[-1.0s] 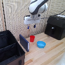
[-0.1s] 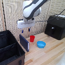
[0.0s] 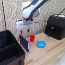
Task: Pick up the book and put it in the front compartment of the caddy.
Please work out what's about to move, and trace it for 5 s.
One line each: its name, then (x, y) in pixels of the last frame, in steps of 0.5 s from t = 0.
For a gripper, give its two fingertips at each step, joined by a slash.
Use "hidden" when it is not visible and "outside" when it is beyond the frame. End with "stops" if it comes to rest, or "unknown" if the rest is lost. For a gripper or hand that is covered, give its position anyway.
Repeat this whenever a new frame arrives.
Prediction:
dark blue book: (24, 43) (24, 43) (24, 43) (24, 43) (24, 43) (24, 43) (24, 38) (25, 33) (27, 29) (28, 28) (27, 27)
gripper: (28, 31)/(23, 32) (27, 35)/(21, 36) (26, 38)/(20, 39) (26, 40)/(21, 41) (26, 40)/(22, 41) (24, 40)/(23, 40) (24, 36)/(22, 36) (25, 29)/(24, 29) (28, 25)/(26, 25) (30, 24)/(28, 24) (29, 24)/(27, 24)

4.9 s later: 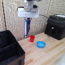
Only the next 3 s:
dark blue book: (27, 27) (25, 27) (23, 27) (20, 28) (17, 32) (12, 38) (7, 44)
gripper: (29, 23)/(27, 23) (27, 24)/(25, 24) (25, 22)/(24, 22) (24, 24)/(22, 23) (21, 27)/(20, 26) (17, 32)/(16, 31) (12, 38)/(11, 37)

